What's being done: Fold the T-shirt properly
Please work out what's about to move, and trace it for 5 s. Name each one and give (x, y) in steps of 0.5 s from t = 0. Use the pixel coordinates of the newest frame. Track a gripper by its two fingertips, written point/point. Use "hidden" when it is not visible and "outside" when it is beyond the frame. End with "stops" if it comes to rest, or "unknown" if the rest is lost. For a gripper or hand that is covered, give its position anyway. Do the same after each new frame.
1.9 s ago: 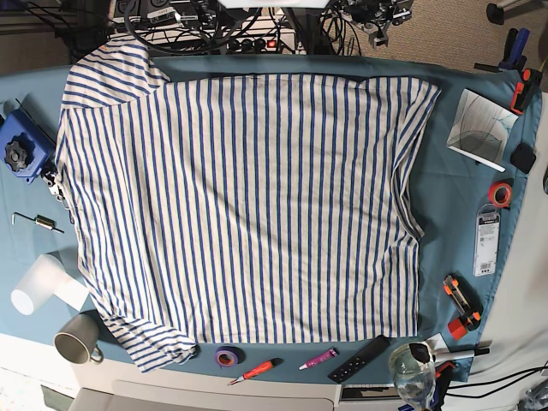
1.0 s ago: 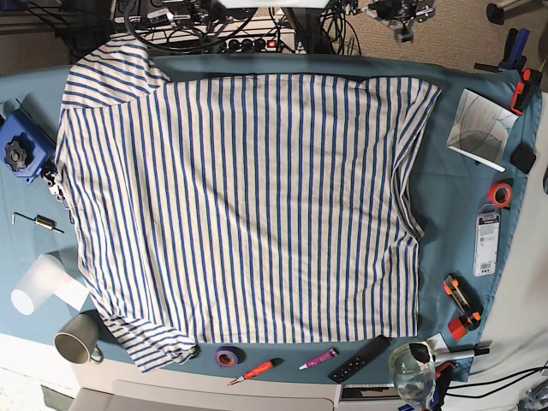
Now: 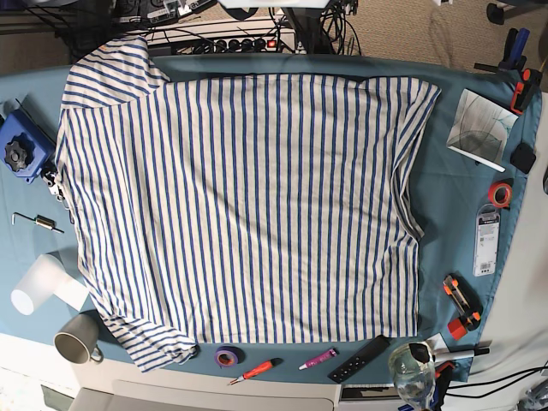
robot's left gripper: outside outside (410, 1)/(409, 1) (405, 32)/(404, 31) (415, 86)/(414, 86) (425, 122)/(410, 117) stops
robot's right gripper: outside outside (132, 34)/(119, 36) (121, 41)/(108, 44) (118, 60)/(105, 63) (105, 87)/(91, 89) (88, 98)/(64, 99) (69, 91)/(48, 91) (107, 88)/(87, 88) (87, 65)/(74, 61) (102, 67)/(89, 63)

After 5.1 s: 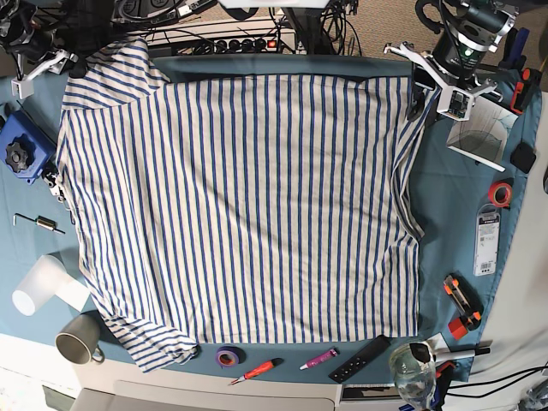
blue-striped white T-shirt: (241, 205) (241, 205) (241, 205) (241, 205) (241, 204) (242, 202) (243, 205) (243, 206) (244, 208) (249, 215) (249, 223)
robot's left gripper: (425, 126)/(410, 120) (425, 130)/(411, 125) (426, 110)/(402, 102) (430, 112)/(408, 108) (418, 109)/(417, 108) (416, 109)/(414, 109) (416, 109)/(414, 109) (409, 103)/(407, 103) (412, 118)/(410, 117) (452, 128)/(450, 127) (452, 143)/(450, 143)
robot's right gripper: (105, 66)/(91, 62) (106, 66)/(92, 62) (107, 66)/(92, 62) (107, 66)/(92, 62) (125, 60)/(124, 60) (123, 61)/(123, 60) (67, 96)/(66, 96) (62, 108)/(61, 108) (53, 122)/(53, 122) (43, 133)/(42, 133) (16, 156)/(15, 155)

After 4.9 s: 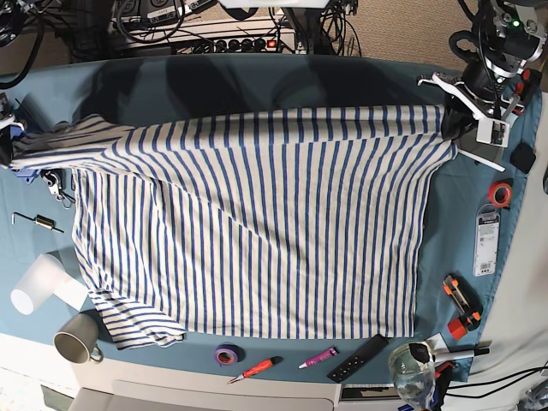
blue-striped white T-shirt: (247, 224) (253, 219) (249, 232) (246, 241) (241, 249) (238, 250) (237, 253) stops
robot's left gripper: (451, 140)/(449, 140) (467, 133)/(465, 133) (448, 163)/(446, 163) (461, 197)/(459, 196) (465, 238)/(463, 238) (432, 253)/(430, 253) (429, 251)/(428, 250) (433, 252)/(431, 251) (431, 257)/(418, 253) (443, 262)/(427, 258) (442, 237)/(419, 231)
robot's right gripper: (12, 154)/(11, 154) (61, 160)/(60, 160) (62, 176)/(61, 176) (48, 187)/(47, 187) (65, 208)/(64, 207) (82, 221)/(81, 221) (67, 220)/(66, 220) (56, 227)/(55, 227) (58, 229)/(52, 227) (49, 241)/(40, 237) (57, 233)/(48, 230)

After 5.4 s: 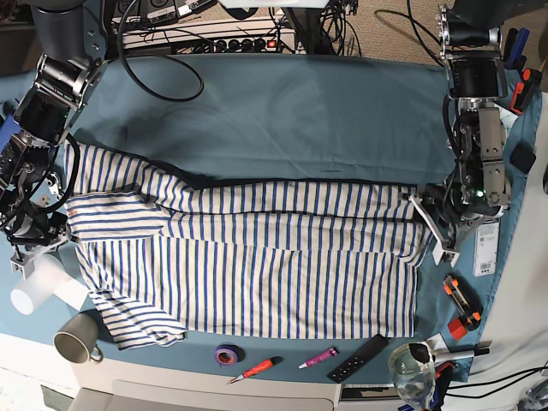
robot's left gripper: (437, 226)/(414, 221) (432, 220)/(411, 217) (421, 191)/(400, 188) (421, 192)/(401, 189) (421, 193)/(401, 190) (402, 191)/(382, 186) (399, 190)/(380, 186) (390, 186)/(389, 186) (392, 189)/(391, 188) (401, 185)/(385, 181) (423, 218)/(405, 213)
robot's right gripper: (71, 230)/(62, 226) (37, 229)/(29, 225) (23, 208)/(16, 203) (52, 220)/(43, 216) (98, 198)/(89, 194) (78, 180)/(70, 176) (85, 169)/(76, 165) (93, 170)/(92, 169) (85, 179)/(84, 179) stops

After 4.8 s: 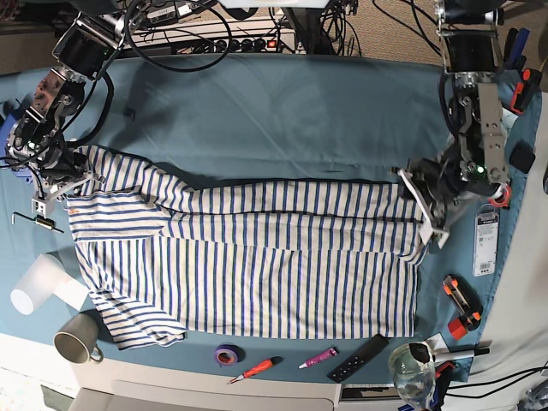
blue-striped white T-shirt: (237, 254) (237, 254) (244, 251) (251, 248) (257, 241) (259, 216) (262, 191) (263, 178) stops
robot's left gripper: (418, 204)/(400, 199) (427, 208)/(410, 205) (417, 204)/(414, 203) (428, 207)/(425, 207) (446, 189)/(443, 189) (460, 161)/(457, 160) (467, 127)/(464, 127) (466, 110)/(463, 109) (475, 126)/(463, 122) (490, 190)/(476, 186) (494, 219)/(477, 216)
robot's right gripper: (87, 175)/(85, 175) (87, 175)/(86, 174) (86, 178)/(85, 178) (72, 184)/(71, 183) (70, 167)/(69, 166) (68, 136)/(67, 136) (57, 105)/(56, 104) (52, 98)/(51, 98) (61, 115)/(52, 110) (50, 142)/(39, 138) (66, 187)/(55, 184)

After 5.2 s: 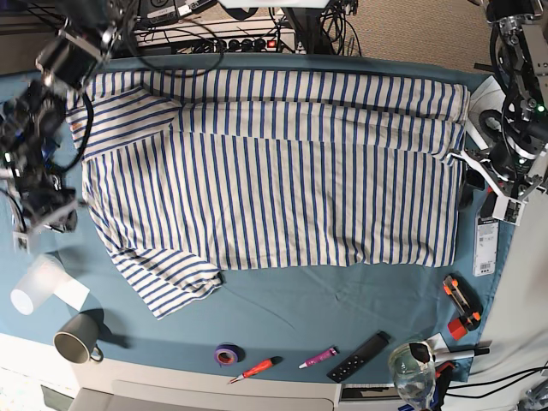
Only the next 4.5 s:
robot's left gripper: (482, 218)/(460, 211) (482, 218)/(460, 211) (481, 218)/(459, 211) (481, 218)/(459, 211) (481, 218)/(459, 211) (481, 218)/(459, 212) (481, 218)/(459, 212) (481, 218)/(459, 212) (469, 215)/(447, 209) (469, 215)/(447, 209)
robot's right gripper: (77, 217)/(65, 215) (100, 266)/(82, 265) (118, 244)/(100, 243) (112, 232)/(111, 232) (112, 244)/(111, 243) (142, 200)/(141, 200) (152, 170)/(147, 172) (142, 205)/(125, 208) (124, 225)/(112, 218) (141, 231)/(132, 222)

